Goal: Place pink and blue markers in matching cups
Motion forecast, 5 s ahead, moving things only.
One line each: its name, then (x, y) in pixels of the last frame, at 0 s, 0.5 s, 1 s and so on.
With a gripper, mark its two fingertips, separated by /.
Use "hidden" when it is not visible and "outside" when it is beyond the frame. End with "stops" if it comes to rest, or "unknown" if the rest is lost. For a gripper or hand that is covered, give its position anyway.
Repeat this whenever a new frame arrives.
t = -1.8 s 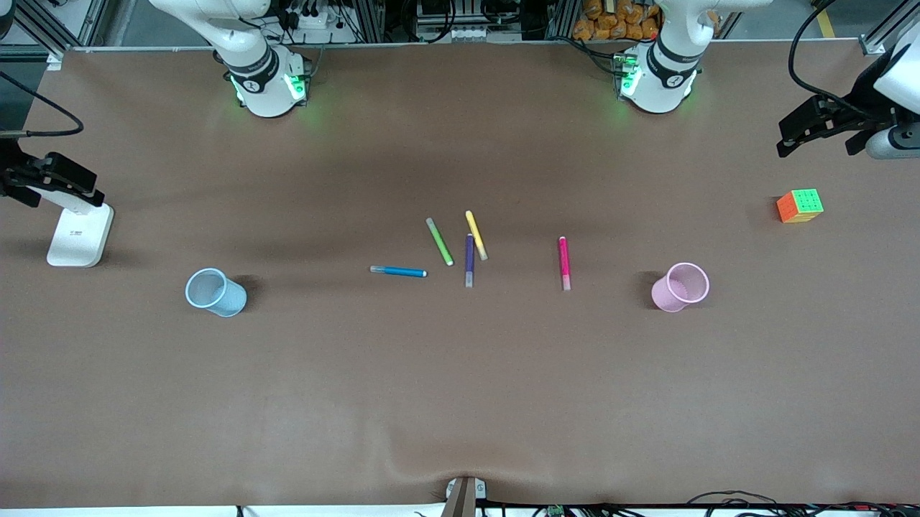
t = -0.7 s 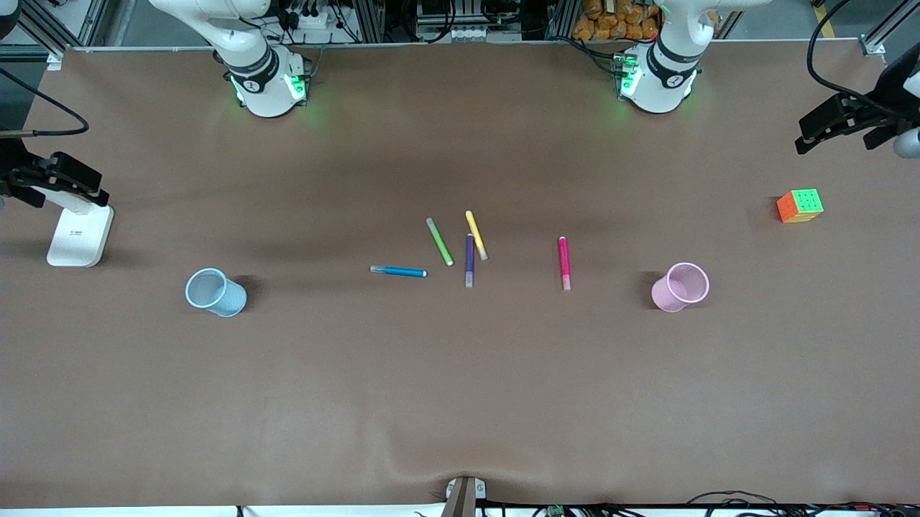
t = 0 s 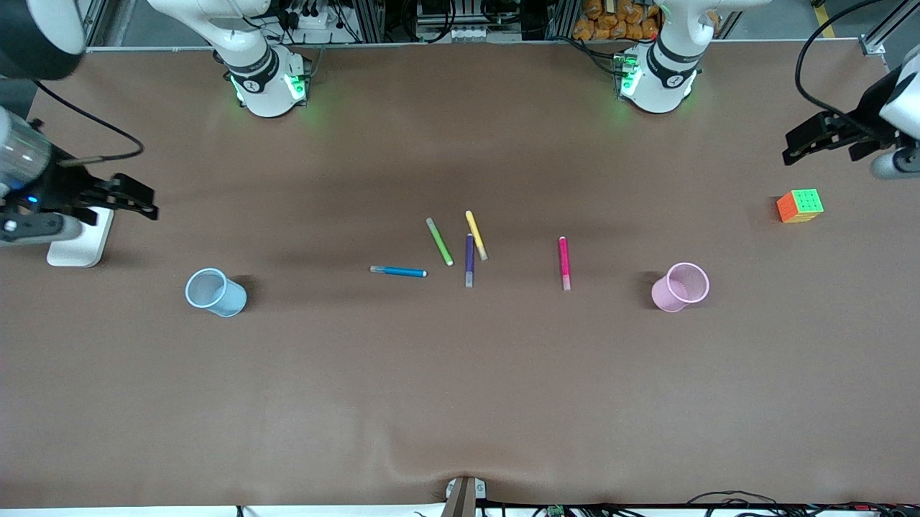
blue marker: (398, 271) (398, 271) (398, 271) (398, 271) (398, 271) (398, 271) (398, 271) (398, 272) (395, 286) (379, 287) (371, 287)
robot's left gripper: (790, 163)/(852, 158) (728, 184)/(786, 182) (677, 206)/(729, 205) (635, 226)/(682, 226) (620, 243)/(664, 240) (588, 255)/(630, 253) (566, 265)/(606, 262) (553, 267)/(591, 262) (551, 267)/(587, 262) (553, 266)/(584, 261) (558, 264)/(575, 261)
robot's right gripper: (97, 219)/(152, 214) (171, 249)/(222, 238) (256, 261)/(300, 242) (322, 283)/(357, 255) (365, 296)/(390, 266) (384, 289)/(407, 260) (383, 288)/(407, 262) (386, 287)/(406, 265) (391, 288)/(396, 283) (382, 288)/(387, 283) (341, 282)/(346, 277)

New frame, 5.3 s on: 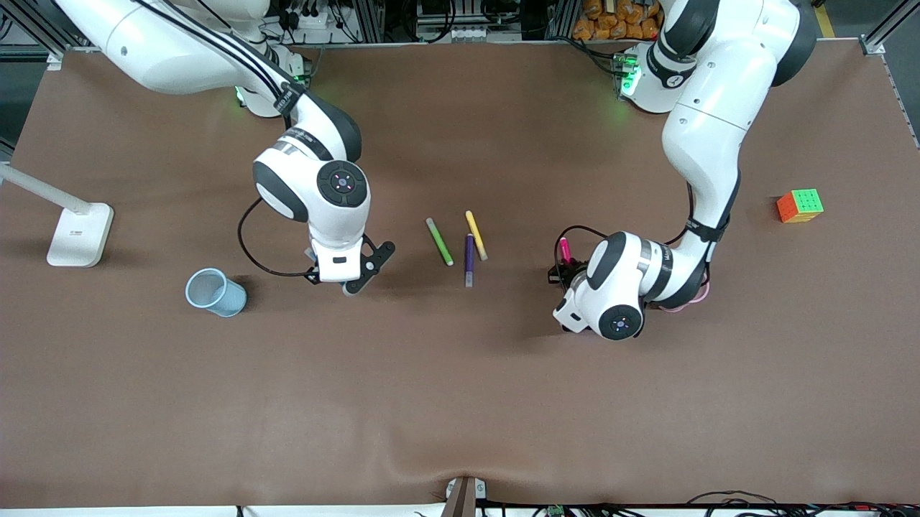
blue marker: hidden hidden hidden hidden hidden (196, 283) (202, 287) (207, 287) (213, 288) stops
pink marker: (569, 264) (586, 283) (632, 288) (677, 292) (719, 292) (751, 289) (757, 292) (742, 294) (720, 301) (703, 302) (693, 294)
robot's left gripper: (564, 264)/(570, 263) (581, 283)/(589, 282) (623, 294)/(631, 293) (689, 300)/(698, 300) (713, 290)/(722, 288) (751, 284)/(760, 281) (749, 285)/(758, 282) (732, 293)/(740, 290) (716, 305)/(723, 302) (691, 303)/(698, 300) (685, 295)/(693, 291)
robot's right gripper: (327, 274)/(332, 269) (287, 266)/(294, 260) (224, 268)/(230, 261) (176, 270)/(183, 264) (173, 271)/(179, 266) (185, 277)/(191, 272) (189, 281)/(195, 276) (181, 289)/(201, 273) (168, 297)/(198, 274) (114, 282)/(161, 258) (76, 252)/(133, 241)

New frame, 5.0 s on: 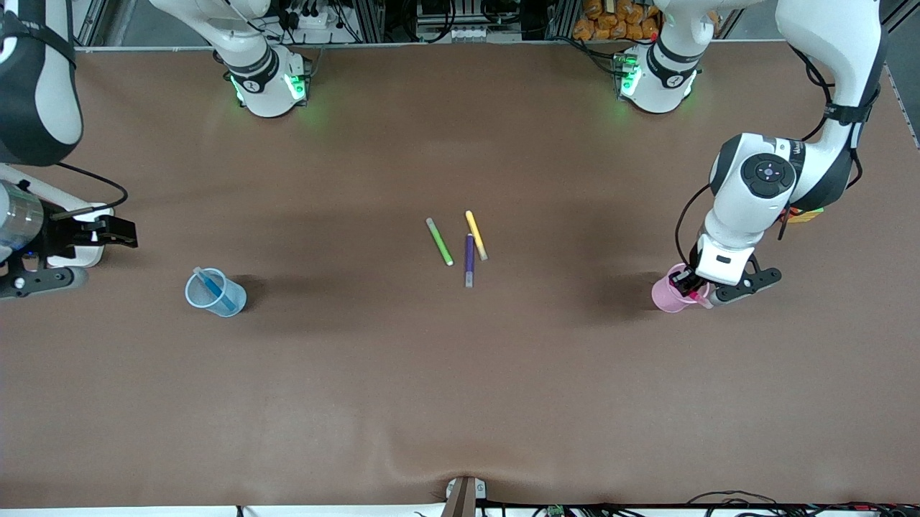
robot's left gripper: (685, 295)/(693, 292) (677, 299)/(709, 285) (686, 298)/(724, 281) (688, 300)/(728, 282) (701, 302)/(742, 282) (721, 299)/(765, 279) (735, 296)/(781, 280) (772, 265)/(828, 257) (768, 227)/(827, 222) (791, 192)/(856, 186) (774, 146)/(836, 143)
robot's right gripper: (76, 252)/(133, 242) (44, 235)/(108, 228) (19, 209)/(83, 208) outside/(60, 200) (9, 197)/(70, 200) (18, 198)/(79, 201) (20, 198)/(81, 201) (20, 198)/(81, 201) (23, 198)/(84, 201) stops

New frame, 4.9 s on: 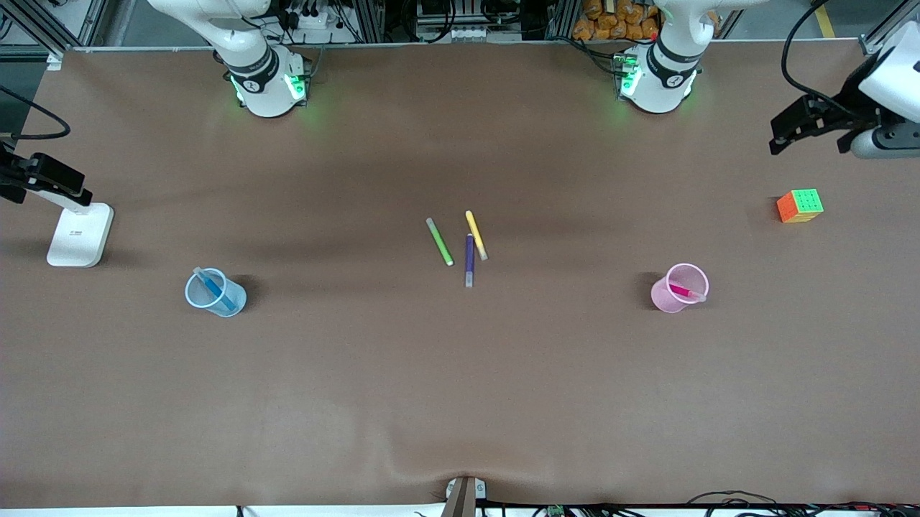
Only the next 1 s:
robot's left gripper: (776, 152)/(839, 150) (774, 126)/(835, 125) (778, 128)/(841, 124)

